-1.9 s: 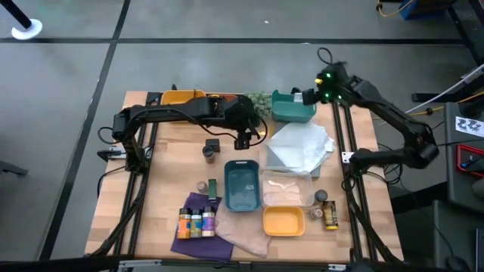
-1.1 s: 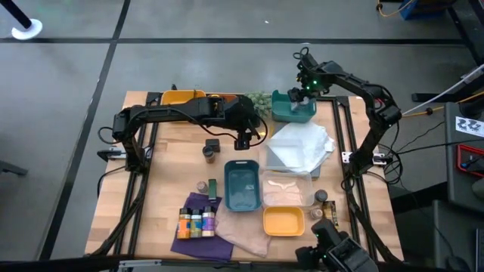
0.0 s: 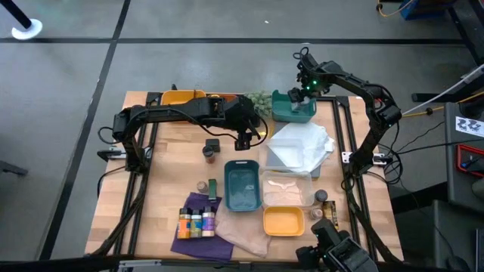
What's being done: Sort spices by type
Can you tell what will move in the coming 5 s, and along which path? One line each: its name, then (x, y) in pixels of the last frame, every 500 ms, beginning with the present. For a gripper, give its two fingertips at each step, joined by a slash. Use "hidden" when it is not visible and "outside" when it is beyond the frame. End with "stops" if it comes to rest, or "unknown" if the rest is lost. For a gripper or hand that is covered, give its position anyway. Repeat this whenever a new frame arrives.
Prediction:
robot's left gripper: (255, 119)/(256, 132) (255, 119)/(256, 132) (255, 120)/(256, 132) (240, 115)/(241, 127) (225, 118)/(226, 130) (209, 126)/(211, 137) (198, 130)/(200, 141) (195, 133)/(197, 143) (195, 137)/(197, 147) stops

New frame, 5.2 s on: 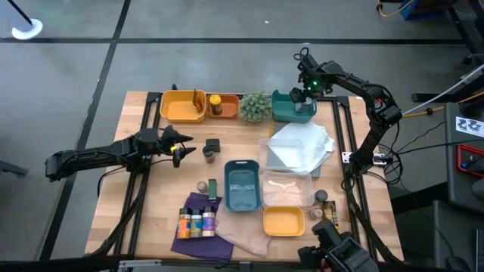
robot's left gripper: (193, 140)/(196, 149) (193, 140)/(196, 149) (193, 140)/(196, 149) (193, 140)/(196, 149) (193, 140)/(196, 149) (193, 140)/(196, 149) (193, 140)/(196, 149) (193, 140)/(196, 148) (196, 148)/(197, 158) (199, 148)/(200, 159) (203, 149)/(204, 159)
robot's right gripper: (300, 101)/(310, 99) (300, 100)/(311, 98) (298, 101)/(314, 98) (298, 97)/(314, 94) (292, 93)/(304, 91) (289, 102)/(299, 98) (274, 126)/(280, 115) (276, 144)/(280, 127) (291, 147)/(299, 128) (278, 160)/(285, 141) (271, 164)/(278, 145)

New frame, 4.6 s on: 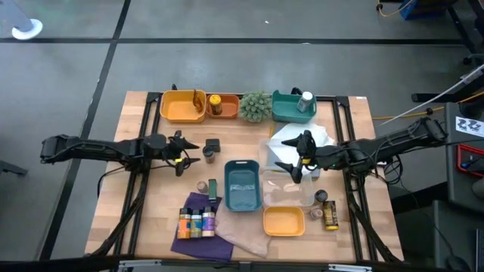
black-capped brown spice jar: (209, 154) (209, 154) (209, 154) (210, 154) (211, 154) (212, 155) (213, 156) (225, 162) (240, 168) (248, 173) (248, 173)
robot's left gripper: (200, 149)/(201, 159) (204, 149)/(205, 159) (206, 148)/(207, 158) (210, 148)/(211, 158) (213, 148)/(215, 159) (213, 149)/(215, 157) (215, 151)/(216, 159) (225, 150)/(224, 159) (245, 162)/(244, 171) (253, 168)/(252, 177) (252, 169)/(251, 178)
robot's right gripper: (274, 162)/(281, 143) (270, 164)/(277, 145) (268, 165)/(275, 146) (268, 166)/(275, 146) (268, 166)/(275, 146) (268, 169)/(274, 149) (271, 169)/(275, 148) (281, 163)/(285, 142) stops

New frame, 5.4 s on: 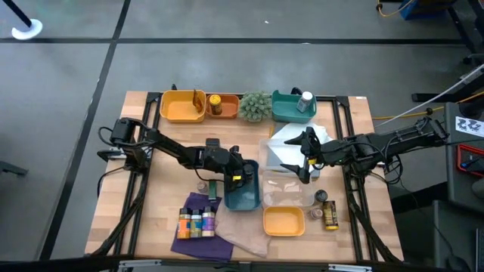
orange-labelled spice jar: (184, 224) (184, 224) (184, 224) (184, 224) (184, 224) (184, 224) (183, 223) (182, 222) (183, 222) (187, 217) (201, 202)
robot's left gripper: (252, 168)/(252, 179) (253, 165)/(252, 178) (245, 161)/(244, 175) (203, 175)/(207, 183) (179, 203)/(189, 207) (176, 216)/(187, 220) (178, 217)/(189, 221) (178, 215)/(189, 220) (180, 215)/(188, 219) (184, 212)/(191, 216) (199, 195)/(203, 200)

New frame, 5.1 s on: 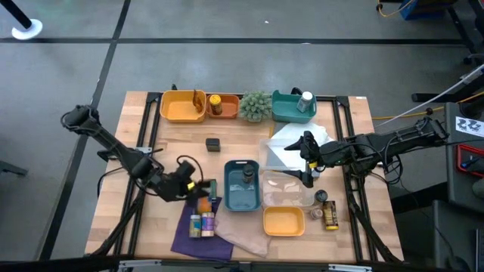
orange-labelled spice jar: (203, 199) (227, 176) (236, 175) stops
robot's left gripper: (205, 188)/(209, 193) (227, 167)/(231, 176) (235, 166)/(240, 175) (236, 166)/(240, 175) (237, 167)/(242, 179) (237, 165)/(242, 178) (236, 161)/(241, 173) stops
robot's right gripper: (282, 171)/(284, 149) (282, 171)/(284, 149) (282, 171)/(284, 149) (282, 171)/(284, 149) (282, 171)/(284, 149) (284, 170)/(285, 148) (300, 178)/(298, 158) (315, 186)/(318, 171) (315, 189)/(321, 176) (318, 206)/(321, 187) (316, 208)/(321, 189)

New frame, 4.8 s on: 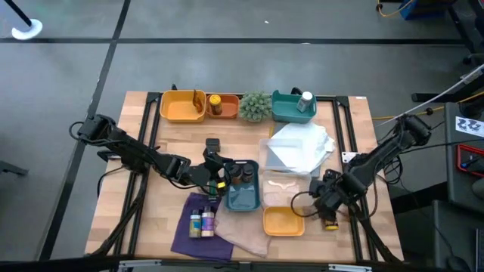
black-capped green herb jar: hidden hidden hidden hidden hidden hidden (261, 185) (248, 183) (242, 183) stops
robot's right gripper: (318, 209)/(322, 190) (316, 208)/(321, 189) (317, 204)/(320, 193) (326, 203)/(329, 192) (324, 195)/(327, 184) (288, 196)/(288, 183) (266, 189)/(264, 177) (257, 190)/(255, 179) (255, 190)/(253, 179) (255, 191)/(252, 179) (258, 186)/(256, 174)

